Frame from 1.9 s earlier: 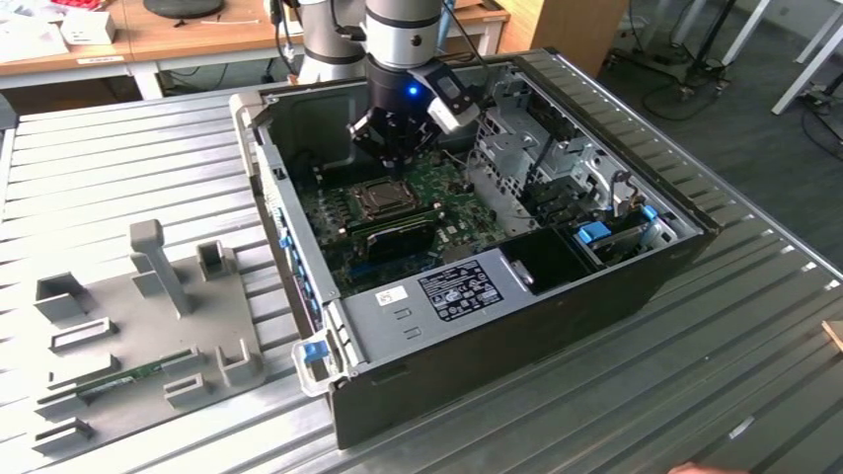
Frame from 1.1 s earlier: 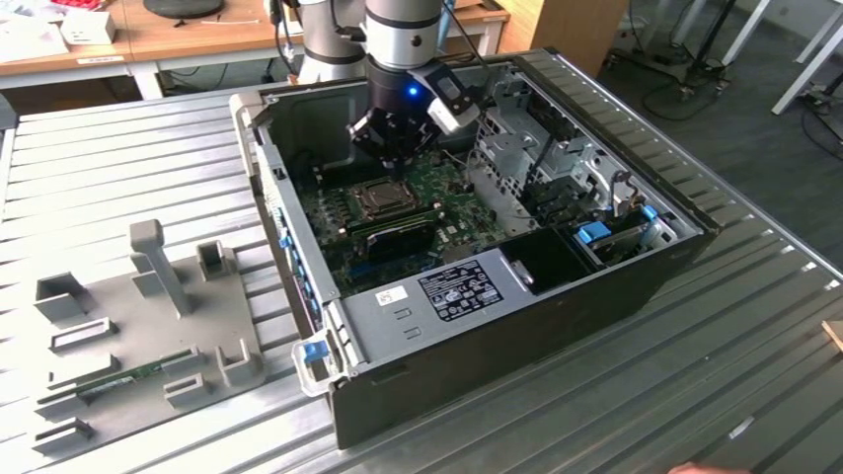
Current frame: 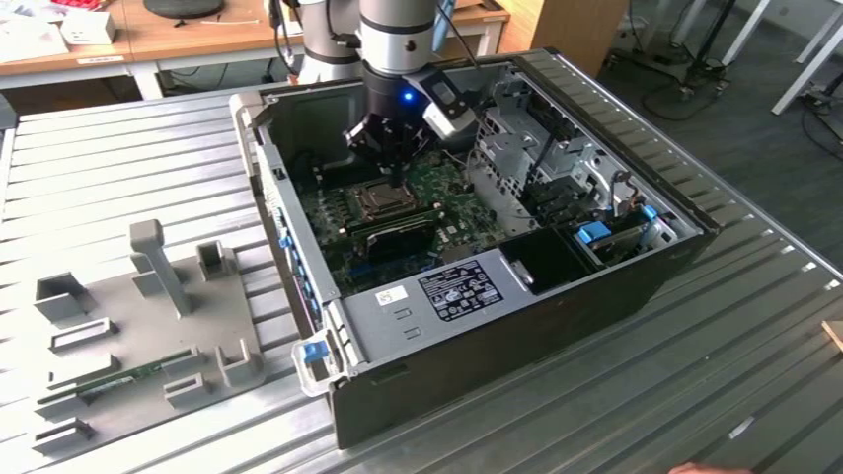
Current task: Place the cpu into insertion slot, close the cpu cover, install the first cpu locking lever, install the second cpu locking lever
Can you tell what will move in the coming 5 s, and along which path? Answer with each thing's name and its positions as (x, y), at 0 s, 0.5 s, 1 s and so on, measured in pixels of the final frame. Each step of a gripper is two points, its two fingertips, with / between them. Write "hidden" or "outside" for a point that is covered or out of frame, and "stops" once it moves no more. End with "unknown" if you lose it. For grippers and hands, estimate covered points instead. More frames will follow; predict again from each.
metal cpu locking lever: (396, 194) (395, 195) (394, 196) (393, 198) (392, 199) (392, 200) (390, 202) (388, 205) stops
gripper: (396, 182)/(396, 182) (393, 186)/(393, 186) (390, 191)/(390, 191) (389, 193)/(389, 193) (389, 193)/(389, 193) (388, 195)/(388, 195) (386, 199)/(386, 199) (384, 203)/(384, 203) (382, 206)/(382, 206) (378, 209)/(378, 209) (376, 211)/(376, 211)

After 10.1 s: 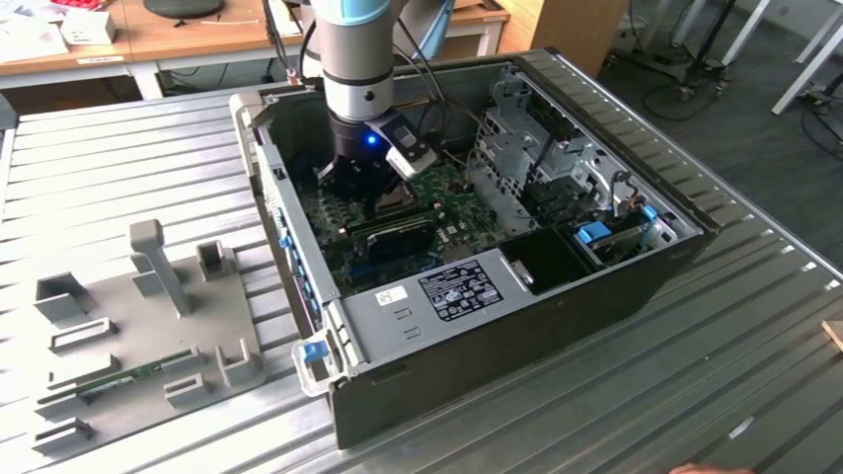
gripper: (372, 213)/(372, 214) (371, 212)/(371, 212) (370, 211)/(370, 211) (370, 210)/(370, 211) (369, 211)/(369, 211) (369, 211)/(369, 211) (369, 206)/(369, 206) (369, 197)/(369, 197) (369, 191)/(369, 191) stops

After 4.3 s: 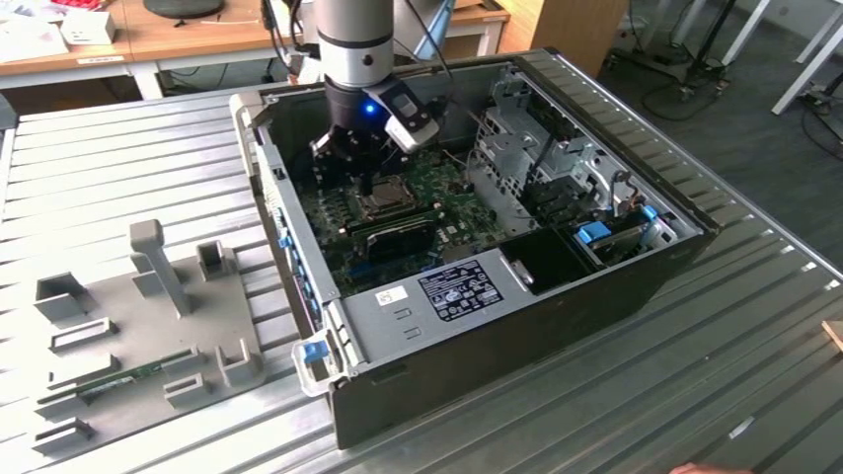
gripper: (369, 190)/(369, 190) (369, 189)/(369, 189) (371, 187)/(370, 187) (376, 186)/(376, 186) (380, 186)/(380, 186) (381, 188)/(381, 188) (382, 192)/(382, 192) (381, 197)/(381, 197) (378, 202)/(378, 202) (374, 208)/(374, 208) (373, 211)/(373, 211)

